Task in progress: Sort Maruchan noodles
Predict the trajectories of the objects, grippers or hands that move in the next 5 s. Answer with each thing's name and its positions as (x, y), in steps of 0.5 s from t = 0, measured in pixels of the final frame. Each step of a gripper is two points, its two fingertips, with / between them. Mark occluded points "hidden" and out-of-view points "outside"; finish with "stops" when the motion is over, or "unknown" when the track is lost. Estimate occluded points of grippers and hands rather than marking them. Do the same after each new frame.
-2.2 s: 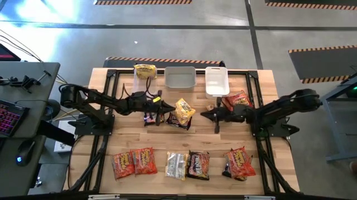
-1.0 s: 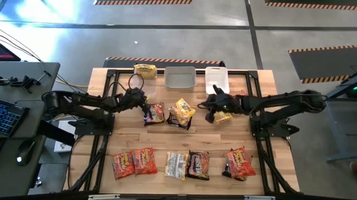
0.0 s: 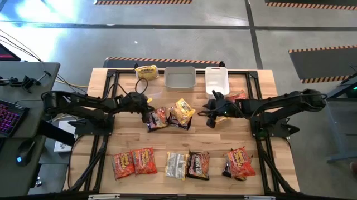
red noodle packet: (240, 163) (240, 163) (240, 163) (240, 163) (240, 163) (240, 163) (240, 163) (238, 163) (235, 163) (233, 158) (230, 150)
robot's left gripper: (154, 109)/(154, 109) (146, 99)/(146, 99) (142, 98)/(142, 98) (145, 106)/(145, 106) (159, 108)/(159, 108) (162, 113)/(162, 113) (165, 115)/(165, 115) stops
robot's right gripper: (201, 110)/(203, 106) (201, 110)/(203, 106) (201, 110)/(203, 106) (201, 110)/(203, 106) (206, 110)/(207, 105) (218, 134)/(221, 130) (236, 158)/(244, 154) (241, 158)/(250, 155) (233, 162)/(240, 159) (234, 159)/(236, 158) (230, 145)/(231, 144)

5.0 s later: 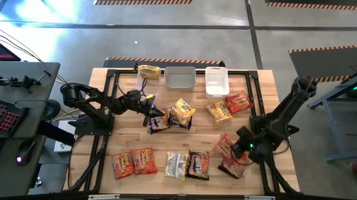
red noodle packet: (230, 150) (228, 135) (228, 135) (226, 135) (217, 135) (209, 135) (203, 140) (202, 140) (201, 143) (197, 146) (193, 146)
robot's left gripper: (165, 115)/(165, 115) (165, 115)/(165, 115) (165, 115)/(165, 115) (165, 117)/(165, 117) (167, 118)/(167, 118) (174, 124)/(173, 127) (182, 124)/(181, 129) (182, 129)/(181, 134) (182, 131)/(181, 136) (181, 140)/(181, 144) (181, 141)/(180, 146)
robot's right gripper: (230, 145)/(231, 144) (222, 113)/(222, 113) (227, 134)/(231, 130) (226, 135)/(231, 132) (218, 132)/(219, 131) (212, 128)/(212, 127) (203, 133)/(203, 133) (202, 134)/(203, 131) (198, 141)/(199, 136) (195, 139)/(195, 139) (189, 139)/(189, 139)

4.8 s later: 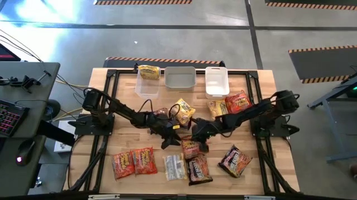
robot's left gripper: (181, 140)/(181, 145) (181, 139)/(181, 145) (182, 137)/(182, 143) (183, 136)/(183, 141) (183, 137)/(182, 142) (185, 138)/(185, 138) (187, 133)/(187, 133) (187, 133)/(187, 133) (187, 134)/(187, 134) (187, 134)/(187, 134) (185, 130)/(185, 131)
robot's right gripper: (191, 140)/(191, 140) (188, 139)/(188, 139) (187, 140)/(187, 140) (189, 139)/(189, 138) (189, 142)/(190, 134) (194, 140)/(195, 133) (196, 140)/(196, 133) (195, 143)/(195, 138) (194, 142)/(193, 135) (194, 145)/(193, 139) (191, 142)/(190, 141)

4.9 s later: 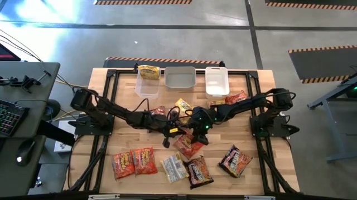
red noodle packet: (189, 144) (181, 136) (181, 107) (189, 69) (191, 68) (190, 71) stops
robot's left gripper: (186, 132)/(186, 133) (173, 120)/(173, 123) (161, 106)/(161, 107) (161, 106)/(161, 107) (160, 101)/(160, 102) (160, 103)/(160, 104) stops
robot's right gripper: (191, 143)/(191, 141) (187, 140)/(187, 140) (180, 101)/(180, 101) (197, 64)/(197, 64) (193, 69)/(193, 69) (193, 69)/(193, 69) (185, 67)/(193, 69) (186, 72)/(191, 73) (187, 72)/(187, 72) (189, 68)/(189, 68) (191, 68)/(191, 68)

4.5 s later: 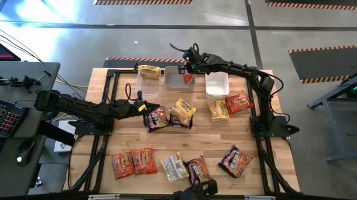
robot's left gripper: (160, 106)/(160, 106) (160, 106)/(160, 106) (160, 106)/(160, 106) (160, 106)/(160, 106) (160, 106)/(160, 106) (160, 106)/(160, 106) (160, 108)/(160, 108) (160, 114)/(160, 114) (159, 122)/(159, 123) (158, 122)/(158, 123) (159, 118)/(159, 118)
robot's right gripper: (189, 68)/(189, 68) (191, 68)/(191, 68) (190, 72)/(190, 72) (188, 73)/(191, 73) (188, 72)/(194, 71) (193, 64)/(198, 61) (188, 70)/(188, 70) (184, 84)/(184, 84) (196, 102)/(196, 102) stops

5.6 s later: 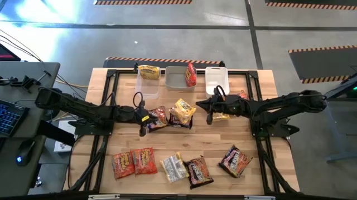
yellow noodle packet: (182, 111) (182, 111) (182, 111) (182, 111) (182, 108) (181, 100) stops
black and pink noodle packet: (181, 118) (181, 118) (181, 118) (181, 119) (180, 118) (178, 119) (178, 121) (181, 123) (181, 125) stops
robot's left gripper: (158, 119)/(158, 120) (157, 120)/(158, 124) (171, 122)/(170, 128) (174, 121)/(173, 126) (174, 121)/(174, 121) (171, 116)/(171, 116) (172, 118)/(172, 118) (177, 125)/(177, 125) (178, 132)/(178, 132) (178, 135)/(178, 135) (179, 135)/(179, 135)
robot's right gripper: (196, 104)/(196, 104) (192, 110)/(192, 109) (191, 116)/(193, 111) (191, 117)/(193, 111) (191, 117)/(193, 111) (191, 119)/(192, 112) (187, 121)/(192, 113) (182, 128)/(188, 128) (178, 132)/(184, 134) (177, 125)/(183, 129) (178, 125)/(184, 129)

